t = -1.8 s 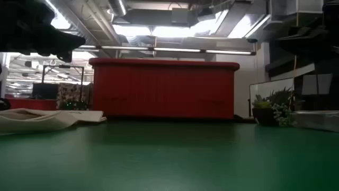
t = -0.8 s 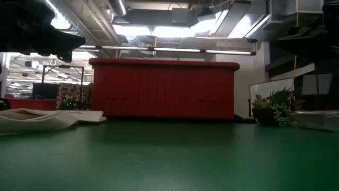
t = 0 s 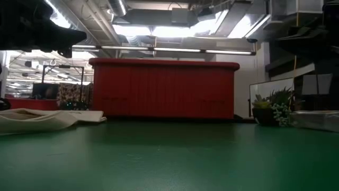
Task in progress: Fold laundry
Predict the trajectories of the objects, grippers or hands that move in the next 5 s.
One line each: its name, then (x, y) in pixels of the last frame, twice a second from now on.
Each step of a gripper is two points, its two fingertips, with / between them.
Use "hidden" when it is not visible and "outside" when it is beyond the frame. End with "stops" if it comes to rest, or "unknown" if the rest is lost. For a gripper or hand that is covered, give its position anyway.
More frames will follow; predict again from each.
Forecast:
left gripper: (86, 34)/(86, 37) (88, 29)/(90, 34) (86, 18)/(91, 29) (89, 4)/(92, 17) outside (129, 22)/(145, 12) (131, 46)/(149, 40) (134, 72)/(153, 69) (140, 81)/(157, 76) (144, 85)/(156, 81) (146, 81)/(151, 80)

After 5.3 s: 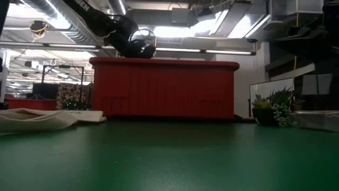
dark denim jeans: hidden (149, 70) (158, 54) (166, 46) (172, 41) (174, 37) (177, 35) (177, 35) (177, 35) (178, 35) (180, 35)
left gripper: (145, 77)/(149, 76) (147, 45)/(151, 44) outside outside outside outside outside outside outside outside outside
right gripper: (275, 40)/(274, 43) (275, 40)/(274, 43) (272, 41)/(271, 45) (269, 35)/(268, 38) (267, 23)/(267, 26) (269, 19)/(269, 22) (271, 0)/(272, 3) (235, 9)/(236, 16) (208, 19)/(210, 28) (199, 28)/(201, 36) (202, 23)/(203, 28)

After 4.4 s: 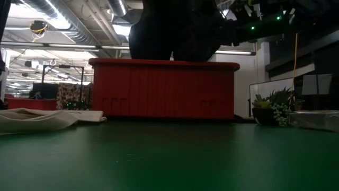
dark denim jeans: (177, 35) (180, 35) (182, 35) (187, 33) (193, 31) (204, 32) (217, 34) (232, 47) (244, 62) (240, 72) (238, 70)
left gripper: outside outside outside outside outside outside outside outside (204, 27)/(208, 26) (202, 49)/(206, 48) (193, 49)/(197, 48)
right gripper: (198, 29)/(200, 37) (201, 24)/(202, 29) (204, 18)/(204, 22) outside outside outside outside outside outside (318, 25)/(321, 27) (306, 17)/(309, 19)

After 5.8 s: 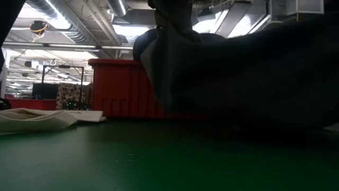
dark denim jeans: (245, 77) (253, 62) (255, 63) (255, 65) (254, 69) (254, 72) (256, 67) (259, 71) (251, 89) (246, 100) (246, 100)
left gripper: (185, 42)/(190, 41) (196, 23)/(200, 22) (209, 19)/(214, 18) (206, 16)/(218, 14) (196, 18)/(204, 16) (187, 20)/(191, 18) (183, 23)/(187, 21) (188, 28)/(191, 26) (196, 26)/(200, 23) (199, 27)/(203, 23) (196, 31)/(199, 27)

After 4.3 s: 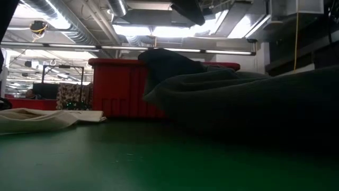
dark denim jeans: (246, 100) (246, 100) (246, 100) (246, 100) (246, 100) (246, 100) (246, 100) (249, 95) stops
left gripper: (201, 25)/(205, 22) (197, 29)/(201, 26) (193, 33)/(197, 30) (189, 34)/(192, 32) (184, 31)/(187, 30) (175, 25)/(178, 23) (162, 19)/(165, 17) (150, 39)/(154, 38) (137, 48)/(143, 46) (137, 54)/(144, 52) (138, 60)/(146, 58)
right gripper: outside outside outside (292, 98)/(310, 100) (284, 111)/(300, 113) (286, 106)/(294, 107) (287, 93)/(291, 94) (294, 59)/(298, 60) (302, 52)/(306, 53) stops

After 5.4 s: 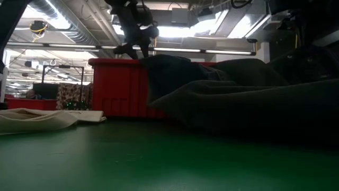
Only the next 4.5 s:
dark denim jeans: (250, 94) (250, 94) (245, 92) (232, 86) (226, 84) (224, 87) (222, 92) (219, 95) stops
left gripper: (137, 61)/(147, 59) (145, 59)/(149, 58) (140, 37)/(143, 36) (114, 20)/(118, 19) (103, 17)/(106, 16) (100, 23)/(105, 21) (97, 21)/(103, 17) (105, 18)/(111, 12) (132, 30)/(139, 24) (145, 51)/(151, 49)

